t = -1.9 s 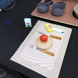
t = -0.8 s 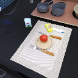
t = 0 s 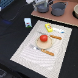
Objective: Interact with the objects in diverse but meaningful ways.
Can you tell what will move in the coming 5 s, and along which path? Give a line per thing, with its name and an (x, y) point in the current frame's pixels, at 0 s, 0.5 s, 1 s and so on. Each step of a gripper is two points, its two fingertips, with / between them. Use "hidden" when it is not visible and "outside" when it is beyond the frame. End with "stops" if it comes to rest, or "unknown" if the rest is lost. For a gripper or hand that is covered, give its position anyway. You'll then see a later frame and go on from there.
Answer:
yellow butter box: (49, 28) (49, 28) (49, 28) (49, 28) (49, 28) (49, 28) (48, 27) (44, 25) (36, 28) (32, 33) (31, 36)
gripper: (35, 7)/(44, 4) (39, 11)/(48, 9) (41, 15)/(50, 13) (41, 19)/(50, 17) (41, 23)/(50, 21) (43, 26)/(50, 24) (46, 25)/(49, 24) (40, 21)/(43, 21) (32, 24)/(36, 23) (29, 30)/(33, 30) (27, 32)/(33, 32)

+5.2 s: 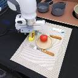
light blue milk carton: hidden hidden (28, 23) (28, 23) (28, 23) (28, 23) (28, 23) (28, 23) (28, 23) (28, 22) (29, 21)
gripper: (25, 32)/(34, 32) (24, 25)/(34, 25) (21, 19)/(32, 18) (20, 12)/(31, 11) (24, 9)/(35, 8) (24, 12)/(34, 12) (23, 14)/(33, 14) (23, 16)/(33, 16) (21, 18)/(31, 18) (21, 19)/(31, 19) (24, 16)/(30, 15)

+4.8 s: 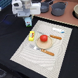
light blue milk carton: (28, 22) (29, 19) (24, 20) (19, 27) (20, 34) (19, 43) (18, 49) (18, 49) stops
gripper: (23, 18)/(30, 18) (24, 14)/(30, 14) (18, 15)/(25, 15) (13, 21)/(20, 21) (14, 28)/(21, 29) (12, 38)/(20, 39) (12, 44)/(19, 45) (14, 38)/(27, 39) (25, 28)/(38, 28) (33, 26)/(45, 25) (39, 25)/(50, 23)

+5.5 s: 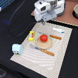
white and blue toy fish: (59, 30) (59, 30) (59, 30) (59, 30) (59, 30) hidden hidden hidden (55, 29) stops
gripper: (44, 22)/(53, 19) (47, 24)/(53, 18) (52, 24)/(59, 18) (54, 25)/(60, 19) (57, 30)/(63, 24) (58, 33)/(64, 28) (58, 34)/(62, 29) (59, 33)/(60, 32) (62, 27)/(62, 26) (64, 20)/(64, 20) (61, 24)/(63, 21)

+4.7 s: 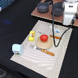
white and blue toy fish: (55, 29) (55, 29) (55, 29) (55, 29) (55, 29) (54, 29) (56, 29) (55, 27) (51, 25) (46, 24) (42, 25)
gripper: (64, 20)/(64, 20) (60, 25)/(63, 21) (55, 25)/(62, 20) (54, 25)/(60, 21) (52, 28)/(59, 25) (51, 29)/(59, 26) (53, 28)/(57, 27) (53, 27)/(56, 26) (48, 24)/(51, 22) (44, 23)/(46, 22) (40, 24)/(42, 22)

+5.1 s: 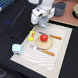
white and blue toy fish: (42, 25) (39, 25) (39, 25) (39, 25) (39, 25) (39, 25) hidden hidden hidden hidden hidden
gripper: (39, 24)/(42, 23) (37, 22)/(42, 20) (36, 13)/(45, 10) (40, 13)/(51, 9) (42, 21)/(53, 19) (43, 23)/(54, 20) (45, 22)/(52, 16) (44, 26)/(49, 18) (42, 29)/(47, 21) (42, 31)/(45, 24) (42, 34)/(44, 26)

